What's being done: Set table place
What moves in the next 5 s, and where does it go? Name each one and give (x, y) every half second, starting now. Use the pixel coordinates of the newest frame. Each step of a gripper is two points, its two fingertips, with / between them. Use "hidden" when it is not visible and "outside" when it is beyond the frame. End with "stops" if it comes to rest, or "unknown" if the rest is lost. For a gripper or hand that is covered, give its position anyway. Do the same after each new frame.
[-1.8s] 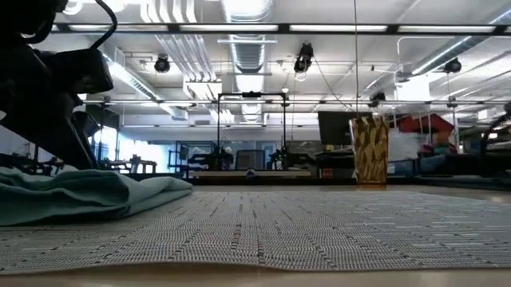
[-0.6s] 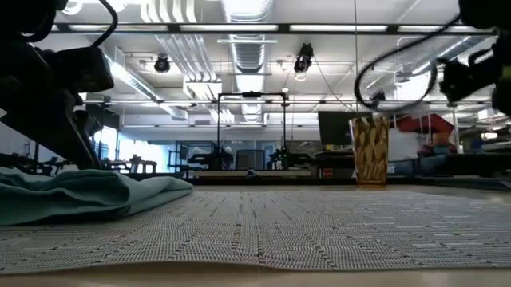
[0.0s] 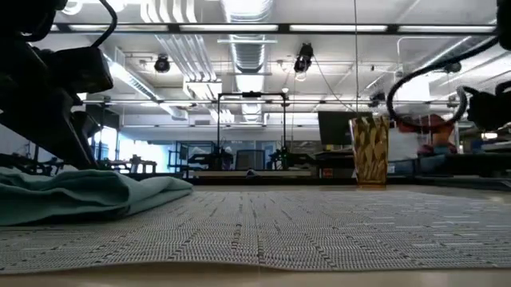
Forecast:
iridescent metal fork: hidden hidden hidden hidden (457, 69) (382, 76) (132, 71) (128, 165) (139, 175) (140, 175) hidden
left gripper: (96, 177)/(104, 175) (98, 176)/(105, 174) (101, 175)/(109, 173) (99, 175)/(106, 172) (99, 175)/(106, 172) (54, 140)/(72, 144) (32, 125)/(53, 128) (7, 121)/(29, 126) (7, 118)/(30, 124) (13, 110)/(36, 118) (25, 96)/(46, 108)
right gripper: outside outside outside outside (447, 72)/(457, 70) (299, 61)/(308, 63) (123, 67)/(130, 74) (119, 163)/(127, 167) (133, 169)/(139, 171) (133, 174)/(153, 178) (196, 61)/(219, 77)

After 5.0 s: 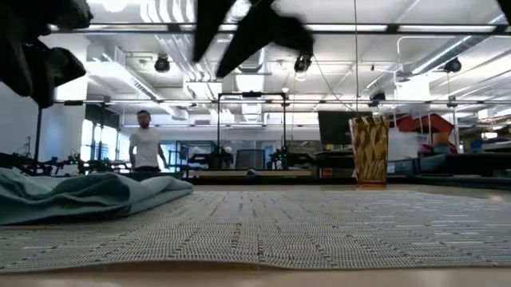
left gripper: (25, 96)/(46, 108) (93, 117)/(102, 114) (65, 180)/(86, 176) (86, 163)/(102, 159) (107, 145)/(118, 141) (124, 132)/(131, 128) (124, 132)/(130, 128) (124, 131)/(131, 127) (125, 130)/(132, 126) stops
right gripper: (196, 61)/(219, 77) (330, 65)/(341, 68) (370, 121)/(377, 121) outside outside outside outside outside outside outside outside

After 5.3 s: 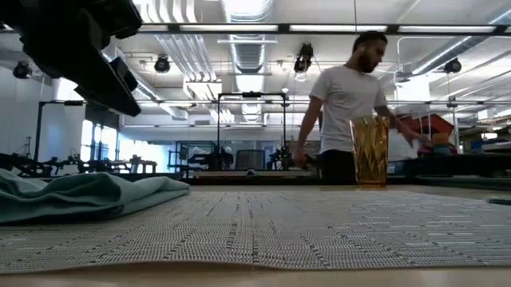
blue-green metal knife: (500, 202) (489, 201) (472, 202) (457, 204) (457, 204) (457, 204) (462, 203) (467, 202) (467, 202) (466, 202) (462, 202)
folded teal cloth napkin: (80, 197) (74, 197) (64, 196) (53, 194) stops
grey woven placemat: (256, 229) (253, 226) (248, 224) (243, 225) stops
left gripper: (134, 116)/(141, 112) (192, 179)/(201, 172) (192, 214)/(206, 206) (227, 164)/(248, 151) (440, 136)/(465, 125) (495, 196)/(509, 191) (495, 191)/(509, 186) (492, 168)/(509, 164) (498, 155)/(509, 149) (499, 167)/(509, 161) (499, 229)/(509, 226)

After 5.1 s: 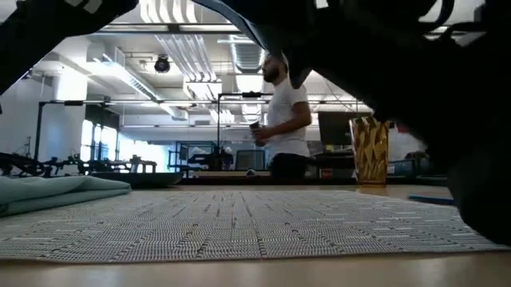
blue-green metal knife: (461, 203) (455, 204) (451, 205) stops
grey woven placemat: (243, 225) (239, 221) stops
left gripper: (499, 242)/(509, 239) (476, 238)/(502, 225) (451, 220)/(493, 204) (433, 192)/(496, 188) (430, 220)/(509, 208) (421, 225)/(509, 209) (411, 226)/(509, 206) (426, 208)/(509, 189) (455, 178)/(509, 165) (485, 147)/(509, 140) (489, 183)/(509, 187)

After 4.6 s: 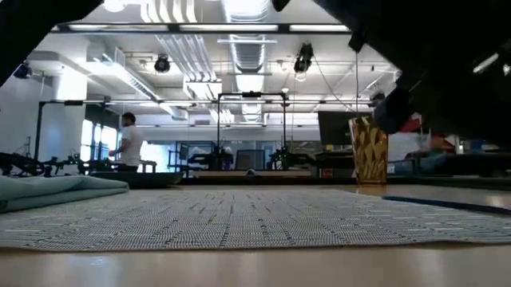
blue-green metal knife: (447, 204) (447, 204) (442, 205) (430, 206) (430, 206) (427, 205) (425, 205) stops
grey woven placemat: (236, 219) (236, 219) (241, 223) (248, 230) stops
left gripper: (491, 141)/(509, 136) (489, 194)/(509, 199) (495, 194)/(509, 197) (489, 175)/(509, 175) (495, 122)/(509, 120) (471, 186)/(509, 178) (458, 235)/(509, 217) (442, 247)/(509, 222) (438, 248)/(509, 222) (436, 246)/(509, 221) (430, 248)/(508, 219)

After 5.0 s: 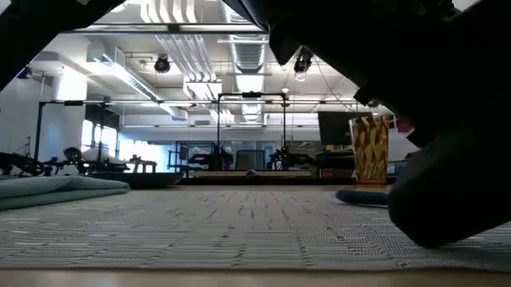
blue-green metal knife: (422, 203) (424, 200) (423, 200) (431, 186) (475, 103) (467, 52) (471, 39) (469, 38) (465, 40) (458, 46) (447, 59)
left gripper: (430, 248)/(508, 219) (431, 246)/(508, 216) (427, 246)/(505, 213) (487, 186)/(509, 179) outside outside outside outside outside outside outside
right gripper: outside outside outside outside outside outside outside outside outside (465, 3)/(491, 19) (433, 21)/(480, 41)

